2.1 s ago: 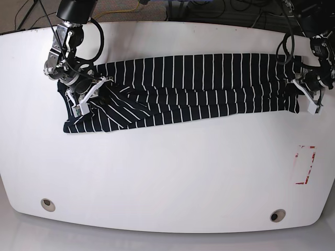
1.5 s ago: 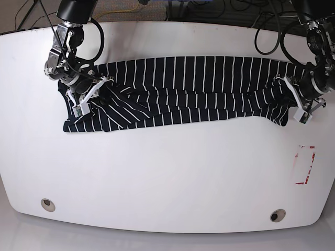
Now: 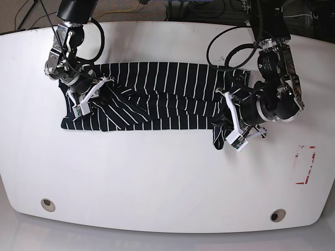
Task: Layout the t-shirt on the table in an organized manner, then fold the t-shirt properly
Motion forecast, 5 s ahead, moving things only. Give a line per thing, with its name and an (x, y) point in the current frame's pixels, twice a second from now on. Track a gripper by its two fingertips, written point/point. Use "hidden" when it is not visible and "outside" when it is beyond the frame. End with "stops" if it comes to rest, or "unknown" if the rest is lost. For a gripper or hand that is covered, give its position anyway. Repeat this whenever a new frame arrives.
robot's left gripper: (215, 127)/(213, 126) (210, 135)/(198, 126) (196, 147)/(181, 136) (221, 147)/(207, 138) (195, 131)/(182, 123) (188, 130)/(180, 126) (194, 128)/(191, 126) (201, 140)/(188, 129) (192, 126)/(181, 113) (195, 125)/(184, 114) (202, 127)/(192, 115)

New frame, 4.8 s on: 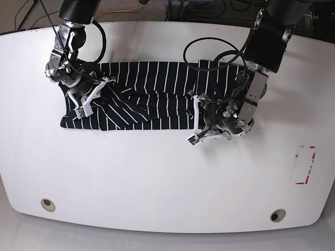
robot's left gripper: (197, 124)/(188, 115) (202, 126)/(193, 116) (199, 122)/(197, 120) (196, 132)/(195, 130) (190, 134)/(189, 133) (192, 150)/(184, 142) (245, 135)/(239, 131) (248, 117)/(244, 114) (241, 109)/(237, 106) stops
robot's right gripper: (108, 104)/(107, 104) (108, 104)/(107, 104) (108, 104)/(107, 104) (108, 104)/(107, 104) (108, 104)/(107, 104) (109, 105)/(108, 105) (108, 105)/(107, 105) (108, 105)/(107, 105) (108, 107)/(107, 108) (94, 123)/(70, 126) (61, 120)/(38, 112)

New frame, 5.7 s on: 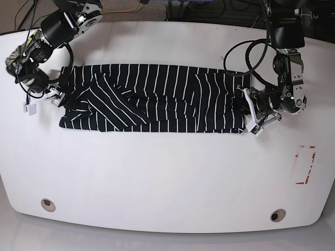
navy striped t-shirt: (153, 99) (153, 99) (153, 99) (154, 99) (153, 101) (153, 105) (157, 105) (160, 104) (164, 104) stops
robot's left gripper: (243, 110)/(239, 107) (243, 110)/(239, 107) (243, 110)/(239, 107) (241, 110)/(237, 107) (233, 112)/(230, 109) (214, 112)/(210, 109) (197, 110)/(193, 107) (197, 111)/(194, 107) (198, 111)/(194, 107) (202, 112)/(198, 109) (205, 115)/(198, 110)
robot's right gripper: (74, 110)/(57, 100) (88, 112)/(71, 103) (95, 113)/(78, 105) (92, 106)/(91, 106) (84, 115)/(82, 115) (116, 121)/(113, 122) (152, 129)/(149, 130) (163, 124)/(161, 126) (168, 115)/(165, 116) (183, 108)/(166, 121) (201, 109)/(175, 131)

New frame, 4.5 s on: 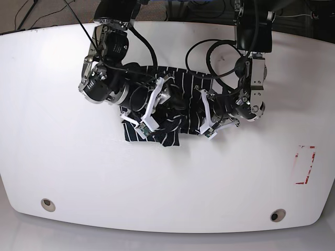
navy striped t-shirt: (165, 103) (165, 102) (173, 102) (174, 102) stops
robot's left gripper: (202, 112)/(198, 109) (205, 115)/(198, 110) (217, 124)/(206, 118) (227, 139)/(215, 134) (304, 160)/(292, 157) outside/(329, 156) (308, 145)/(297, 141) (295, 143)/(283, 137) (295, 135)/(284, 129) (296, 135)/(284, 129) (249, 123)/(238, 113)
robot's right gripper: (183, 108)/(166, 121) (201, 109)/(175, 131) (194, 109)/(168, 131) (197, 95)/(172, 117) (207, 85)/(184, 108) (221, 77)/(201, 101) (216, 100)/(195, 125) (197, 131)/(193, 135) (212, 121)/(207, 125) (228, 134)/(222, 139) (187, 132)/(182, 139)

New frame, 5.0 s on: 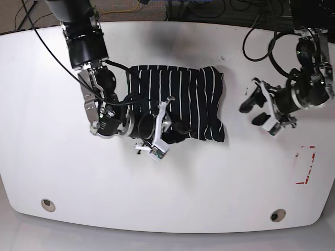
navy striped t-shirt: (175, 103) (175, 103) (174, 102) (171, 103) (176, 104) (177, 107) (179, 107) (183, 107) (187, 108) stops
robot's left gripper: (249, 123)/(238, 113) (199, 102)/(191, 92) (196, 93)/(190, 81) (220, 116)/(213, 105) (218, 145)/(212, 135) (204, 137)/(197, 125) (199, 103)/(192, 92) (215, 108)/(208, 98) (228, 113)/(222, 102) (210, 146)/(201, 135) (168, 142)/(157, 133)
robot's right gripper: (187, 132)/(182, 139) (164, 124)/(159, 131) (153, 119)/(148, 124) (146, 105)/(143, 107) (151, 101)/(148, 103) (141, 118)/(137, 120) (144, 108)/(141, 110) (155, 97)/(152, 99) (157, 97)/(153, 99) (126, 116)/(122, 118) (93, 119)/(89, 120)

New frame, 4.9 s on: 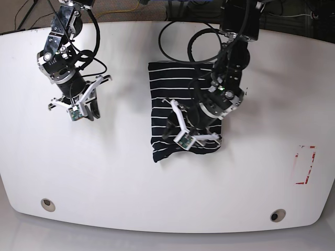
navy striped t-shirt: (186, 108) (186, 108) (229, 102) (272, 96) (303, 95) (331, 95) (333, 88) stops
robot's left gripper: (176, 148)/(165, 140) (164, 120)/(155, 112) (196, 106)/(188, 98) (253, 102)/(245, 94) (292, 103)/(285, 96) (310, 100)/(303, 93) (325, 103)/(318, 95) (297, 141)/(288, 133) (267, 125)/(255, 120) (255, 69)/(243, 64) (243, 22)/(232, 18)
robot's right gripper: (97, 119)/(93, 120) (90, 116)/(85, 117) (91, 113)/(87, 115) (92, 109)/(88, 111) (92, 109)/(88, 111) (93, 106)/(88, 108) (92, 107)/(88, 108) (90, 119)/(86, 120) (91, 105)/(87, 107) (95, 62)/(91, 64) (101, 25)/(97, 26)

